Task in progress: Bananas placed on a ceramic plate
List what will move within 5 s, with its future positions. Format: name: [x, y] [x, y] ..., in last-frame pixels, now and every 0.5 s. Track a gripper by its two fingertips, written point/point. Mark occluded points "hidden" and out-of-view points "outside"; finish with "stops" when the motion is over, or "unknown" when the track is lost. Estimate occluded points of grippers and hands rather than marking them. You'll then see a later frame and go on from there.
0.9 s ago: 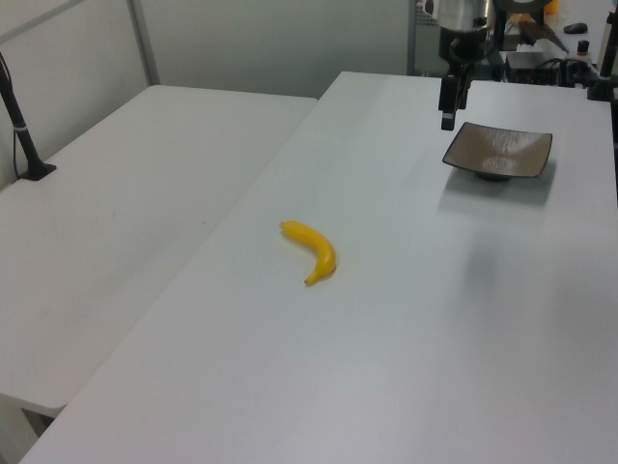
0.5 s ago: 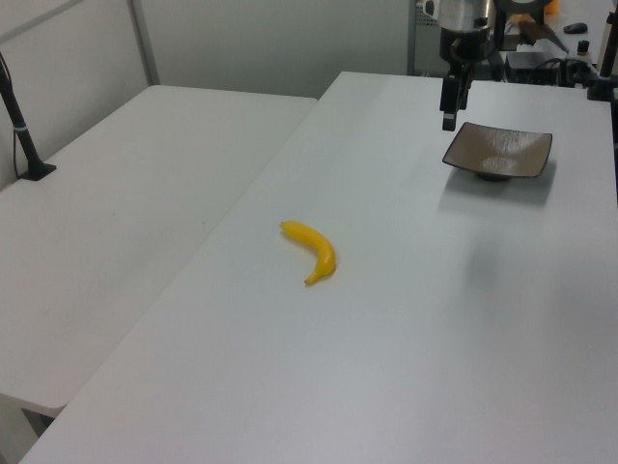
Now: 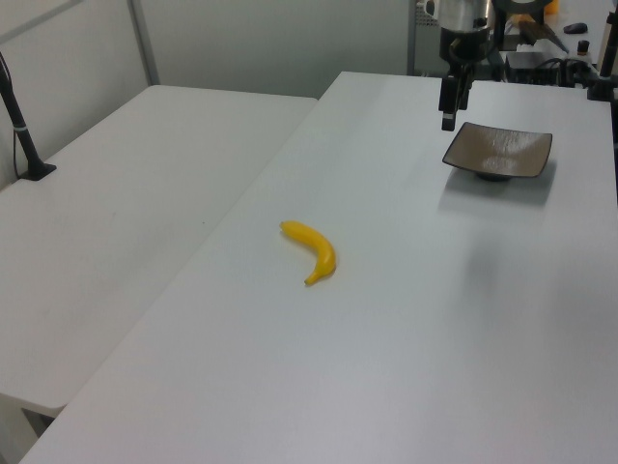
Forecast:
yellow banana: [317, 246] [317, 246] [317, 246] [317, 246] [317, 246] [317, 246] [310, 231] [343, 197] [394, 164] [446, 132] [478, 106]
gripper: [461, 111]/[449, 131] [460, 116]/[445, 135] [411, 144]/[383, 157] [362, 180]/[326, 187] [340, 226]/[302, 234] [334, 247]/[306, 255] [321, 239]/[309, 242] [355, 196]/[345, 202] [407, 159]/[400, 168] [457, 126]/[452, 135] [490, 100]/[485, 108]

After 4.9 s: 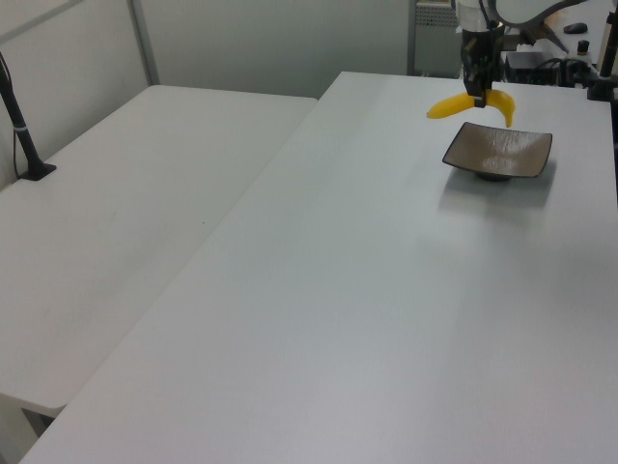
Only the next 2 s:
yellow banana: [476, 102] [494, 134] [502, 150] [500, 151] [495, 152]
gripper: [486, 99]/[481, 107] [507, 104]/[497, 119] [495, 89]/[480, 114] [460, 103]/[442, 118] [443, 134]/[431, 156]

